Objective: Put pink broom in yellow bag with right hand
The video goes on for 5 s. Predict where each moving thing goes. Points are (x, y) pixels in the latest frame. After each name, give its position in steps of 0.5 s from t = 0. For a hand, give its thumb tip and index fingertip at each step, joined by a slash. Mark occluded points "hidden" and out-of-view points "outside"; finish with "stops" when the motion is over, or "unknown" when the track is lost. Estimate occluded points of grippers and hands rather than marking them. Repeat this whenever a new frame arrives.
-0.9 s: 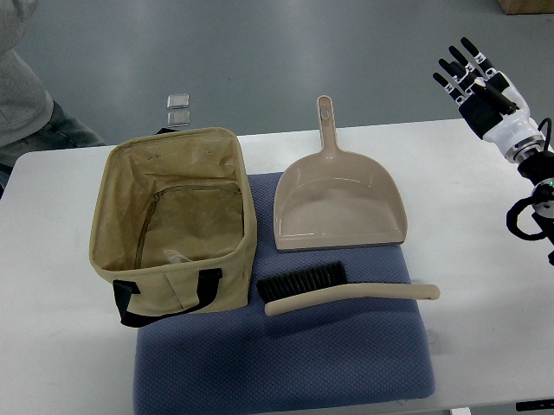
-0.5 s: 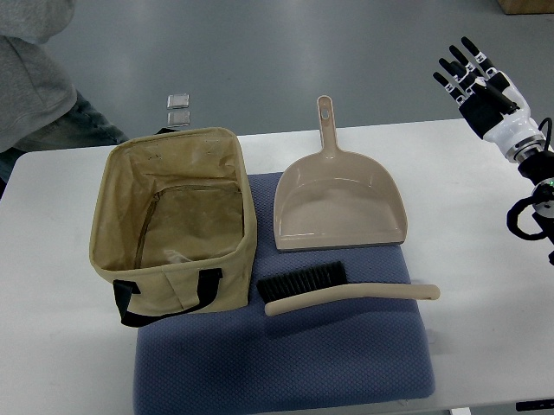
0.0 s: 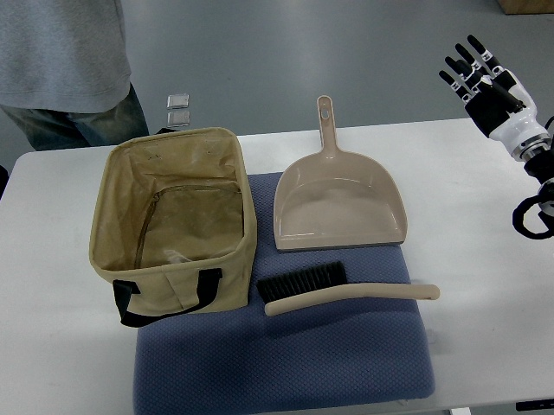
white and black robot hand: (480, 86)/(470, 37) (484, 84)/(474, 35) (480, 85)/(465, 29) (415, 144)/(391, 80) (384, 207)/(350, 141) (389, 265)/(344, 205) (398, 299)/(351, 247) (395, 305)/(354, 267) (384, 304)/(358, 280) (379, 299)/(360, 283) (380, 279)/(364, 267)

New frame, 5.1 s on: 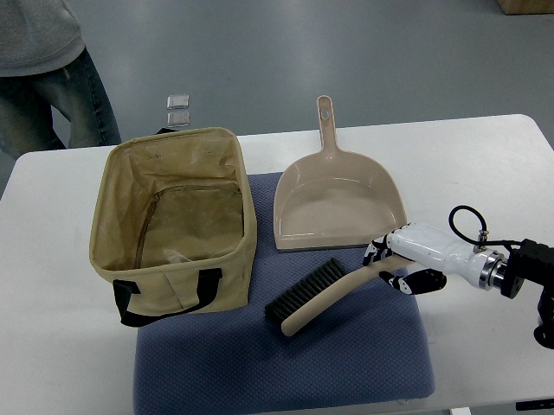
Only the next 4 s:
pink broom with black bristles: (339, 289) (345, 227) (320, 125) (238, 125) (190, 166) (188, 186) (188, 195) stops
white and black robot hand: (380, 274)/(364, 263) (388, 210)/(374, 200) (367, 105)/(352, 93) (289, 95)/(272, 84) (257, 118)/(235, 90) (282, 123)/(254, 63) (342, 101)/(339, 46) (409, 86)/(414, 47) (438, 95)/(435, 57)

